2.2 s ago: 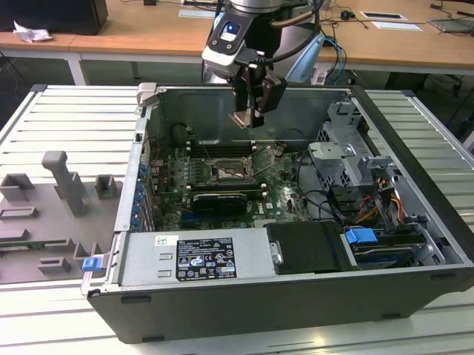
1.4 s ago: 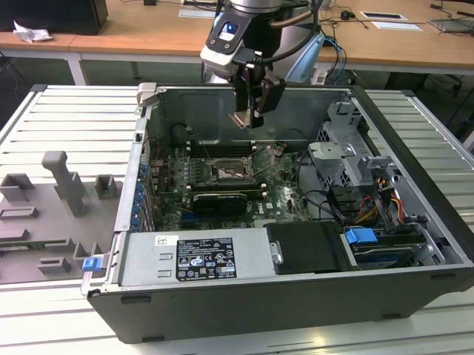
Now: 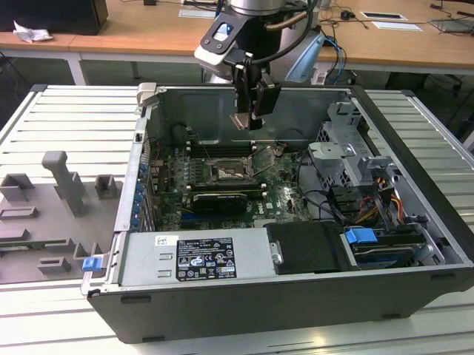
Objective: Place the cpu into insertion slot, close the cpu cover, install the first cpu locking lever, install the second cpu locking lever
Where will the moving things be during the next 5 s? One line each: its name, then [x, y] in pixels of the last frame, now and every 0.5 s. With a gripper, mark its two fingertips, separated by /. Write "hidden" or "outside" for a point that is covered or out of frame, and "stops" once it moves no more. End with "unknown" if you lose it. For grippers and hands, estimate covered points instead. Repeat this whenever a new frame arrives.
silver CPU chip: [247, 120] [247, 121] [247, 123] [247, 123] [247, 124] [246, 125] [246, 126] [246, 127] [245, 129] stops
gripper: [253, 133]/[243, 118] [253, 135]/[244, 120] [253, 136]/[243, 121] [253, 137]/[243, 122] [253, 137]/[243, 123] [252, 139]/[243, 124] [252, 139]/[243, 124] [251, 140]/[243, 125] [250, 142]/[244, 126] [248, 143]/[242, 128] [247, 145]/[242, 130]

